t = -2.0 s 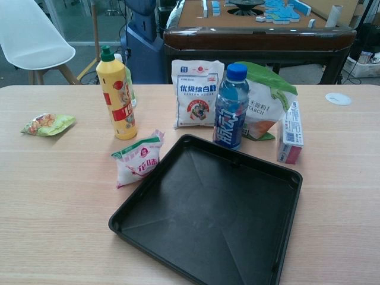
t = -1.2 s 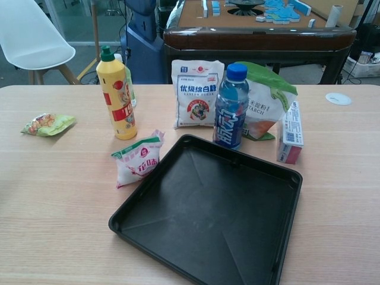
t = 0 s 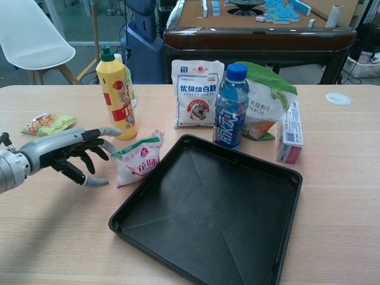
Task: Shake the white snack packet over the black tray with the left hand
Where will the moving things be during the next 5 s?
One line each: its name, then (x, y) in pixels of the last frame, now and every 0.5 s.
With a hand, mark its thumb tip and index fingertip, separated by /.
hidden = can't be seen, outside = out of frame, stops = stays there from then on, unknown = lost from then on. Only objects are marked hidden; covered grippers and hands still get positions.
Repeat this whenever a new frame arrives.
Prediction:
white and pink snack packet: (137, 160) (137, 160) (137, 160) (139, 159) (138, 155) (127, 146) (117, 138) (119, 145) (134, 158) (147, 169) (147, 172)
five-fingered robot hand: (108, 182)/(123, 132) (132, 180)/(140, 135) (143, 178)/(148, 136) (151, 174)/(152, 137) (153, 167)/(150, 137) (141, 157)/(138, 125) (129, 150)/(133, 120) (125, 158)/(138, 134) (133, 167)/(148, 146) (141, 168)/(157, 148) (141, 167)/(156, 148)

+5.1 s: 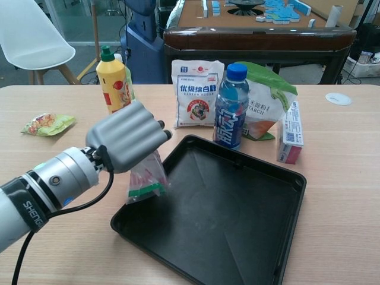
white and pink snack packet: (147, 172) (145, 178) (147, 179) (148, 164) (131, 144) (118, 145) (113, 152) (119, 157) (125, 159) (127, 164) (126, 164)
five-fingered robot hand: (141, 166)/(156, 148) (142, 171)/(159, 152) (145, 174)/(161, 153) (148, 166)/(163, 139) (141, 155)/(149, 127) (130, 158)/(134, 124) (127, 166)/(133, 133) (132, 169)/(145, 141) (131, 166)/(145, 128) (130, 169)/(148, 130) (122, 161)/(140, 121)

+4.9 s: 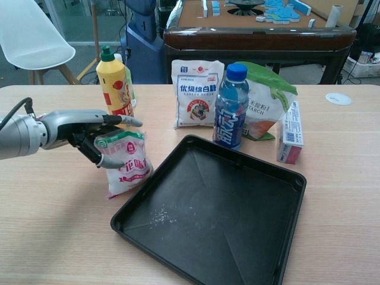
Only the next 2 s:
five-fingered robot hand: (124, 164)/(142, 124) (112, 151)/(133, 109) (76, 99)/(94, 54) (0, 102)/(5, 71) outside

